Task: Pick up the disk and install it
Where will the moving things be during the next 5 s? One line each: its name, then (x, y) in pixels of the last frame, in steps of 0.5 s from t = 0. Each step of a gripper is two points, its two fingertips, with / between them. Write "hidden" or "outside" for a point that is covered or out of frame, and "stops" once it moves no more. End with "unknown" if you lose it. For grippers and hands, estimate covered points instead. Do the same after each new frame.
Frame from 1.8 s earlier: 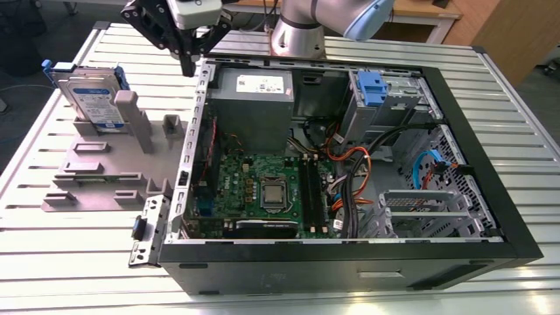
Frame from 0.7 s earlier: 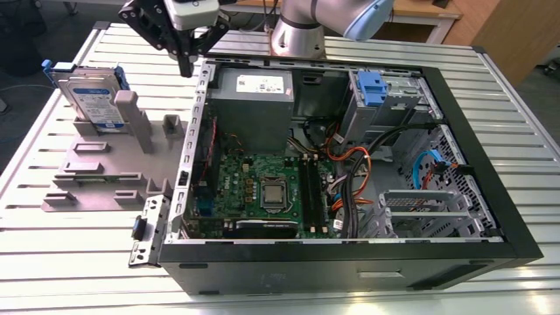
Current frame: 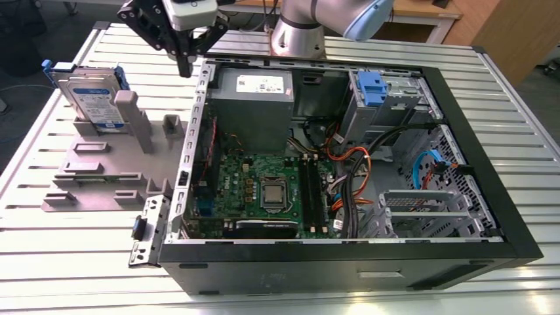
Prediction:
gripper: (190, 76)/(189, 76) (189, 76)/(189, 76) (188, 76)/(187, 76) (186, 76)/(186, 76) (184, 77)/(183, 77) (182, 77)/(181, 77) (180, 77)/(180, 77) (179, 77)/(179, 77) stops

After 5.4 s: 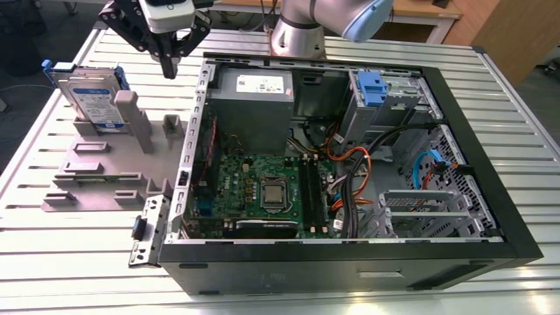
gripper: (175, 78)/(174, 77) (173, 78)/(173, 78) (172, 78)/(172, 78) (171, 78)/(171, 78) (170, 78)/(169, 78) (169, 78)/(168, 78) (167, 78)/(166, 78) (162, 76)/(162, 76) (158, 73)/(157, 73) (150, 71)/(150, 71) (148, 71)/(148, 71)

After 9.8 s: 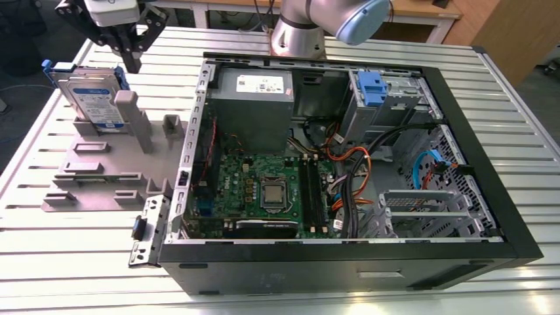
gripper: (139, 72)/(138, 72) (137, 73)/(137, 72) (136, 73)/(135, 73) (135, 73)/(134, 73) (134, 73)/(134, 73) (134, 73)/(134, 73) (130, 73)/(130, 73) (127, 71)/(126, 71) (124, 69)/(124, 69) (122, 67)/(121, 67) (119, 67)/(118, 67)

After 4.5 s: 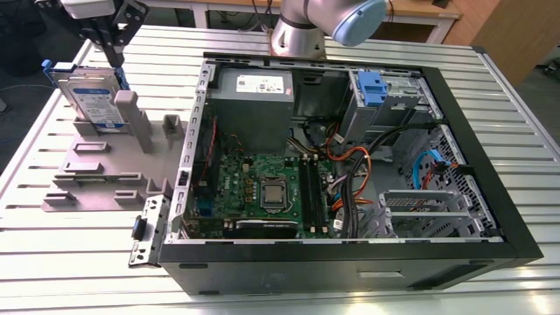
gripper: (122, 67)/(121, 67) (119, 67)/(118, 67) (119, 67)/(118, 67) (118, 67)/(117, 67) (113, 66)/(113, 66) (107, 66)/(107, 66) (102, 65)/(101, 65) (97, 65)/(96, 65) stops

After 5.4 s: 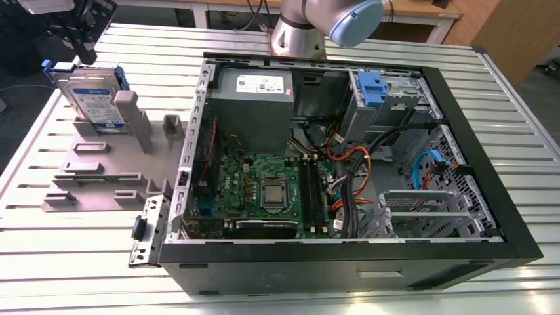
gripper: (94, 64)/(93, 64) (90, 64)/(90, 64) (81, 63)/(80, 62) (69, 60)/(69, 60) (59, 57)/(59, 57) (56, 58)/(55, 58) stops

